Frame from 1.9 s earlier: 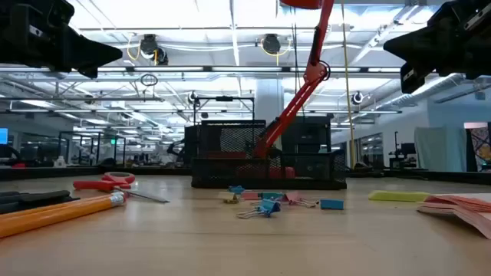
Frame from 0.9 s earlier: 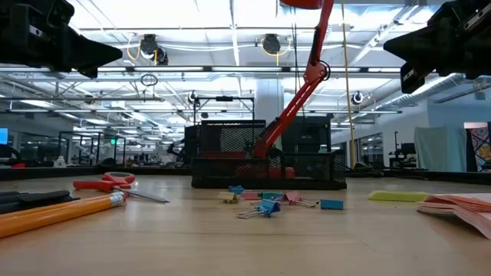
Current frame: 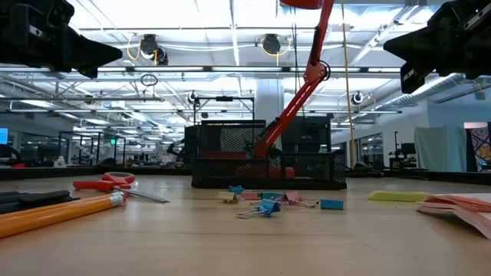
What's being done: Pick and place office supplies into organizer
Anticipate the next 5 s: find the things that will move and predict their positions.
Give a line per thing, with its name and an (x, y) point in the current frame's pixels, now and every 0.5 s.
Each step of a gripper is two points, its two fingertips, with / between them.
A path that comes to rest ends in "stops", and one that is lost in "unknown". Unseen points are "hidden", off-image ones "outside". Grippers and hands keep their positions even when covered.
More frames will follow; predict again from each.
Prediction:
robot's left gripper: (122, 54)/(120, 53) (122, 54)/(120, 53) (122, 54)/(120, 53) (122, 54)/(120, 53) (122, 54)/(120, 53) (122, 54)/(120, 53) (122, 54)/(120, 52) (123, 50)/(120, 48) (122, 30)/(120, 28) (122, 30)/(120, 28) (123, 38)/(121, 36)
robot's right gripper: (387, 57)/(387, 57) (387, 57)/(387, 57) (387, 57)/(387, 57) (387, 57)/(387, 57) (387, 57)/(387, 57) (388, 42)/(388, 42) (389, 38)/(388, 38) (407, 21)/(402, 25) outside outside outside

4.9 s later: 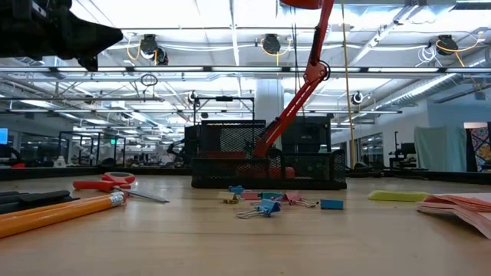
pink sticky note pad: (470, 209) (470, 209) (470, 209) (470, 209) (470, 209) (466, 210) (463, 211) (454, 203) (391, 135) (332, 87) (301, 93)
yellow eraser: (399, 196) (399, 196) (399, 196) (399, 196) (399, 196) (399, 196) (399, 196) (399, 196) (391, 195) (387, 195) (387, 195)
robot's left gripper: (123, 36)/(121, 33) (123, 40)/(121, 38) (123, 50)/(120, 48) (122, 53)/(120, 51) stops
robot's right gripper: outside outside outside outside outside outside outside outside (419, 135)/(419, 135) (362, 65)/(362, 65) (318, 84)/(318, 84)

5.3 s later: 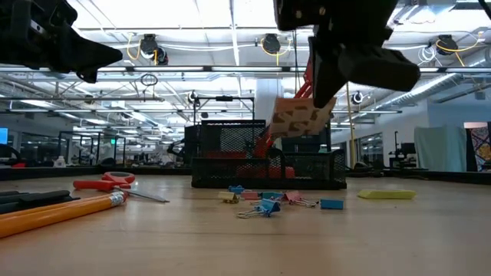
pink sticky note pad: (302, 117) (304, 138) (305, 159) (305, 171) (305, 178) stops
robot's left gripper: (122, 56)/(120, 55) (122, 57)/(120, 55) (122, 57)/(120, 55) (122, 57)/(120, 55) (122, 57)/(120, 55) (122, 59)/(119, 58) (122, 54)/(120, 53) (123, 47)/(121, 47) (125, 50)/(123, 49) (127, 79)/(126, 79) (145, 89)/(144, 87)
robot's right gripper: (320, 102)/(320, 102) (312, 128)/(312, 128) (316, 149)/(316, 149) (320, 165)/(318, 162) (314, 132)/(310, 124) outside (355, 4)/(355, 4) (347, 25)/(347, 25) (369, 27)/(369, 27) (367, 40)/(367, 40) (367, 36)/(366, 36)

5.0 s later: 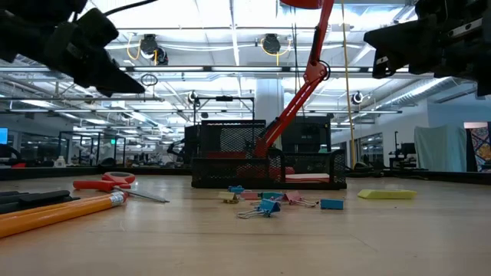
robot's left gripper: (145, 89)/(144, 87) (161, 70)/(159, 68) (176, 29)/(174, 15) (160, 57)/(167, 36) (141, 114)/(177, 74) (117, 158)/(143, 140) (96, 175)/(120, 168) (113, 174)/(139, 168) (112, 187)/(141, 184) (106, 211)/(138, 209) (94, 213)/(126, 213)
robot's right gripper: (367, 36)/(366, 36) (360, 42)/(359, 42) (360, 42)/(359, 42) (351, 49)/(351, 49) (351, 49)/(351, 49) (351, 51)/(350, 51) (350, 55)/(350, 56) stops

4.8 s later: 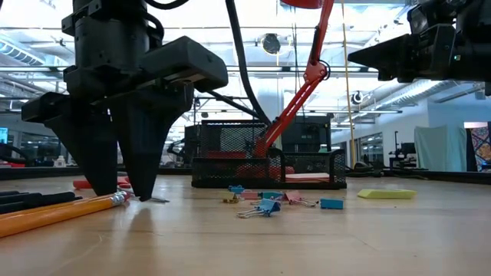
orange pencil: (52, 209) (53, 209) (54, 209) (63, 208) (74, 206) (97, 179) (188, 115) (265, 57) (285, 66) (285, 69) (296, 27)
orange pencil: (58, 215) (58, 215) (58, 215) (128, 225) (215, 238) (252, 243) stops
robot's left gripper: (97, 212)/(129, 212) (95, 216)/(125, 218) (95, 231)/(122, 234) (109, 229)/(119, 231) (151, 209)/(154, 210) (204, 180)/(206, 179) (293, 86)/(295, 84) (328, 1)/(329, 0) (324, 29)/(325, 29) (326, 29)/(326, 28) outside

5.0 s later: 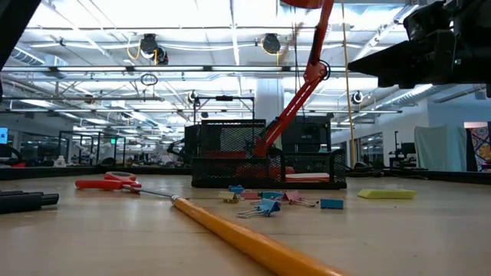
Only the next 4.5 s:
pink sticky note pad: (305, 178) (305, 178) (305, 178) (305, 178) (305, 178) (295, 178) (282, 177) stops
orange pencil: (296, 27) (275, 32) (256, 44) (245, 78) (233, 112) (231, 122) (232, 126) stops
black mesh desk organizer: (264, 161) (264, 161) (264, 161) (264, 161) (264, 161) (253, 161) (239, 160) stops
robot's left gripper: outside outside (269, 18)/(269, 16) (259, 63)/(259, 62) (252, 75)/(252, 74) (252, 80)/(252, 80) (252, 87)/(253, 83) (267, 21)/(267, 8) (270, 42)/(269, 17) (198, 140)/(202, 123)

